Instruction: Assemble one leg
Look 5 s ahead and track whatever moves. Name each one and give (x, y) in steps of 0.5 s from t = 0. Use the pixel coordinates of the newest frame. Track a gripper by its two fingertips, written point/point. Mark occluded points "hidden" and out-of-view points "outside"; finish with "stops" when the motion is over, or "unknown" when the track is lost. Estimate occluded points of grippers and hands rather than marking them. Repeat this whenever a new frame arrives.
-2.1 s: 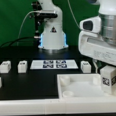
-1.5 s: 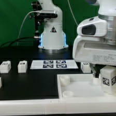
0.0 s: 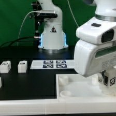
white table leg with tags: (108, 81) (109, 81) (110, 81) stops
gripper: (104, 82)/(112, 78) (104, 81)/(113, 78) (104, 79)/outside (107, 78)/outside (103, 75)/outside (100, 76)/outside (100, 80)/outside (101, 84)/outside (106, 82)/(114, 79) (105, 82)/(114, 79) (105, 80)/outside

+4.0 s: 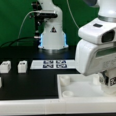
gripper: (106, 82)/(114, 79) (105, 82)/(114, 79) (105, 80)/outside (108, 78)/outside (103, 76)/outside (100, 78)/outside (100, 82)/outside (104, 82)/outside (106, 81)/outside (106, 80)/outside (109, 78)/outside

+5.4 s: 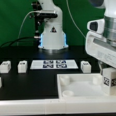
gripper: (107, 77)/outside (101, 78)/outside (103, 82)/outside (102, 84)/outside (106, 83)/(114, 80) (106, 82)/(115, 81) (107, 79)/outside (108, 78)/outside (102, 77)/outside (99, 79)/outside (99, 83)/outside

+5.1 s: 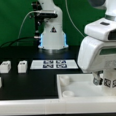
gripper: (100, 84)/outside (102, 83)/(115, 80) (104, 82)/(113, 81) (104, 81)/(115, 82) (108, 79)/outside (111, 78)/outside (108, 75)/outside (102, 77)/outside (99, 80)/outside (94, 77)/outside (98, 77)/outside

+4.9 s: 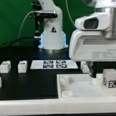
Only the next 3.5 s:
white table leg with tags: (110, 83) (110, 83) (110, 83) (111, 82) (107, 82) (103, 82) stops
white square tabletop: (88, 88) (88, 88) (88, 88) (88, 87) (85, 87) (82, 87) stops
gripper: (96, 77)/outside (100, 77)/outside (107, 78)/outside (106, 77)/outside (100, 75)/(112, 78) (94, 74)/(105, 78) (90, 73)/(111, 81) (90, 73)/(111, 81)

